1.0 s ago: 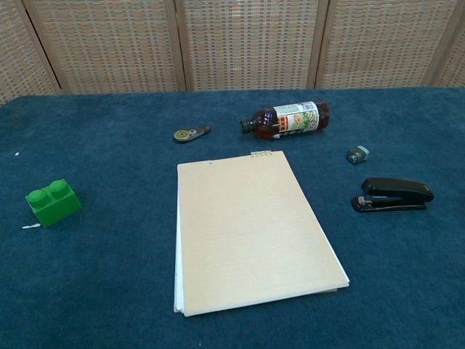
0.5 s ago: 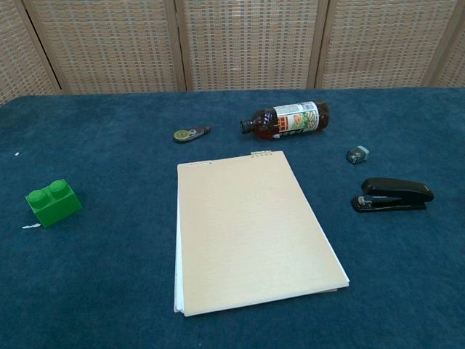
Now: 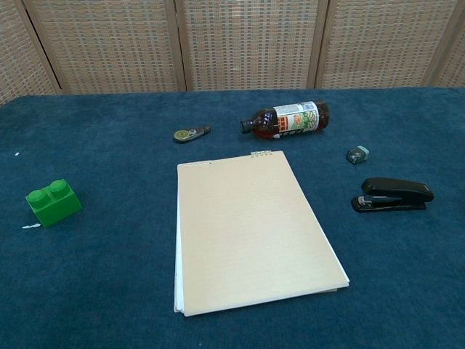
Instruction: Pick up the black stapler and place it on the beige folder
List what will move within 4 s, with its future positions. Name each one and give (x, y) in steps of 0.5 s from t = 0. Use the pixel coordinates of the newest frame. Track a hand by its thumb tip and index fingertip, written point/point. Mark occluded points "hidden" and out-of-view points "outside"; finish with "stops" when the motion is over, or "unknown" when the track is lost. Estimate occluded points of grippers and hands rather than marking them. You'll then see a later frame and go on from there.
black stapler: (392, 195) (392, 195) (392, 195) (392, 195) (385, 193) (365, 187) (305, 194) (255, 212) (240, 238)
five-fingered robot hand: outside outside outside (430, 210)/(409, 169) (404, 205)/(390, 175) (377, 199)/(371, 177) (315, 205)/(313, 185) (265, 223)/(262, 202) (250, 251)/(234, 216)

